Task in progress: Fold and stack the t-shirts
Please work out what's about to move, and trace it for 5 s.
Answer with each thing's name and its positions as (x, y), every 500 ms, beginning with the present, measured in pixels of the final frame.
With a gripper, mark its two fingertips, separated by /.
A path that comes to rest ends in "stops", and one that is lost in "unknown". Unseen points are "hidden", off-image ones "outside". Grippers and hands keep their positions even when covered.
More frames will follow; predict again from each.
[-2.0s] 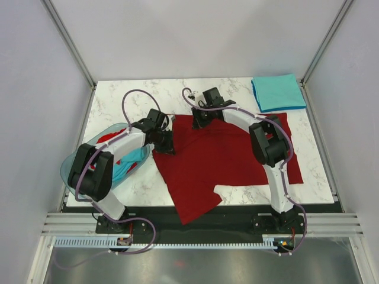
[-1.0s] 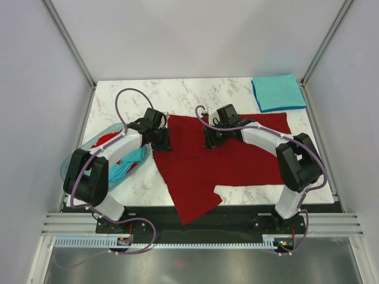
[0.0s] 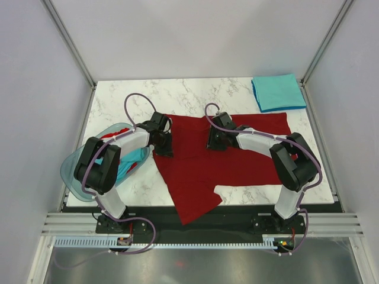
robot's left gripper: (173, 156)/(173, 156) (173, 151)/(173, 151) (176, 152)/(176, 152) (178, 158)/(178, 158) (175, 164)/(176, 163) (171, 141)/(174, 140) (170, 128)/(172, 128) (167, 126)/(170, 126) stops
robot's right gripper: (206, 147)/(212, 149) (208, 149)/(208, 149) (210, 148)/(210, 148) (213, 146)/(213, 146) (208, 147)/(213, 147) (207, 149)/(212, 150) (208, 153)/(209, 153) (212, 155)/(212, 155) (214, 154)/(214, 154) (221, 140)/(223, 141) (268, 119)/(269, 119)

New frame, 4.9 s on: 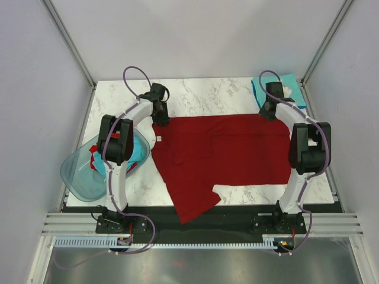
dark red t-shirt: (221, 157) (221, 154) (221, 153) (221, 153) (221, 153) (221, 153) (221, 153) (221, 152) (223, 150) (223, 150) (224, 147)
robot's left gripper: (165, 125)/(168, 125) (164, 123)/(167, 122) (165, 120)/(168, 120) (182, 154)/(186, 156) (189, 208)/(193, 214) (186, 209)/(190, 214) (188, 212)/(188, 212) (189, 202)/(189, 202) (185, 193)/(185, 193) (182, 189)/(182, 189) (179, 182)/(179, 182)
robot's right gripper: (264, 117)/(265, 118) (281, 121)/(282, 122) (282, 117)/(284, 119) (279, 113)/(287, 119) (272, 123)/(282, 131) (271, 124)/(281, 131) (271, 125)/(281, 132) (289, 148)/(297, 158) (298, 174)/(303, 184) (298, 177)/(301, 184) (301, 179)/(301, 179)

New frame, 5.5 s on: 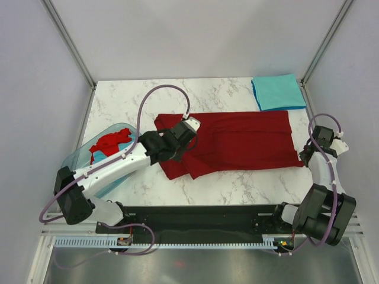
dark red t-shirt: (225, 143) (225, 140) (225, 137) stops
robot's left gripper: (176, 151)/(176, 151) (173, 129)/(173, 129) (167, 128)/(167, 128) (166, 126)/(166, 126) (166, 127)/(166, 127) (166, 126)/(166, 126) (166, 123)/(166, 123) (166, 123)/(166, 123) (167, 122)/(167, 122) (168, 123)/(168, 123) (169, 120)/(169, 120)
robot's right gripper: (307, 163)/(307, 163) (305, 149)/(305, 149) (297, 142)/(297, 142) (296, 137)/(296, 137) (295, 136)/(295, 136) (292, 135)/(292, 135) (293, 134)/(293, 134) (293, 132)/(293, 132) (294, 132)/(294, 132) (294, 129)/(297, 131) (286, 134)/(291, 138)

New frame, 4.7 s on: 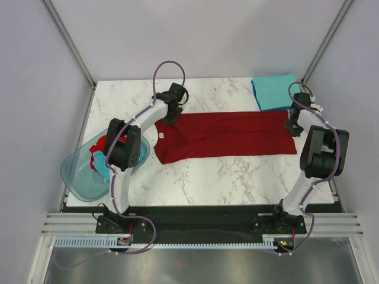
robot's left gripper: (168, 123)/(168, 123) (173, 113)/(173, 113) (178, 110)/(178, 110) (186, 111)/(186, 111) (191, 111)/(191, 111) (189, 109)/(190, 110) (170, 105)/(174, 107) (151, 117)/(156, 118) (156, 138)/(160, 139) (161, 144)/(165, 145) (168, 153)/(171, 154)
robot's right gripper: (292, 134)/(294, 135) (274, 123)/(281, 127) (222, 120)/(230, 118) (197, 132)/(203, 128) (191, 136)/(196, 132) (189, 138)/(193, 134) (194, 132)/(194, 132) (205, 125)/(205, 125) (210, 121)/(210, 121) (216, 118)/(220, 118) (250, 138)/(252, 138)

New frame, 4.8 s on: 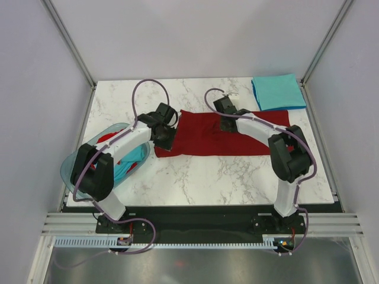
dark red t-shirt: (224, 134) (224, 134) (233, 136) (233, 136) (233, 136) (233, 136) (233, 136) (232, 136) (231, 135) (227, 128) (224, 125)
robot's left gripper: (167, 149)/(171, 150) (164, 157)/(167, 158) (159, 158)/(163, 159) (175, 145)/(179, 146) (175, 154)/(178, 155) (174, 152)/(177, 153) (168, 152)/(173, 153) (180, 133)/(184, 134) (177, 134)/(181, 135) (176, 113)/(180, 113) (180, 101)/(182, 100)
robot's right gripper: (228, 127)/(231, 127) (262, 146)/(264, 147) (271, 150)/(274, 151) (236, 127)/(244, 129) (220, 121)/(227, 122) (226, 121)/(226, 121) (226, 120)/(230, 120) (219, 121)/(221, 121) (223, 133)/(225, 133) (232, 117)/(235, 118) (245, 118)/(248, 119)

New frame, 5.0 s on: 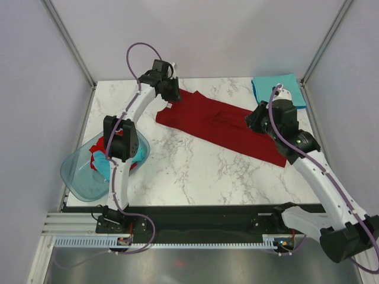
dark red t-shirt: (224, 125) (224, 125) (224, 125) (224, 125) (224, 126) (221, 134) (217, 147) (217, 148) (221, 143) (224, 138) (224, 138)
robot's left gripper: (180, 101)/(182, 100) (217, 130)/(217, 130) (219, 145)/(219, 145) (222, 139)/(222, 139) (224, 140)/(224, 140) (214, 148)/(214, 148) (198, 160)/(198, 160) (183, 135)/(183, 135) (190, 120)/(190, 120) (201, 105)/(201, 105) (230, 154)/(230, 154)
robot's right gripper: (245, 118)/(248, 119) (255, 131)/(256, 131) (256, 131)/(257, 131) (256, 131)/(257, 131) (256, 131)/(257, 131) (256, 129)/(257, 129) (250, 131)/(252, 132) (250, 132)/(252, 132) (250, 130)/(251, 131) (250, 128)/(252, 128) (253, 130)/(255, 130)

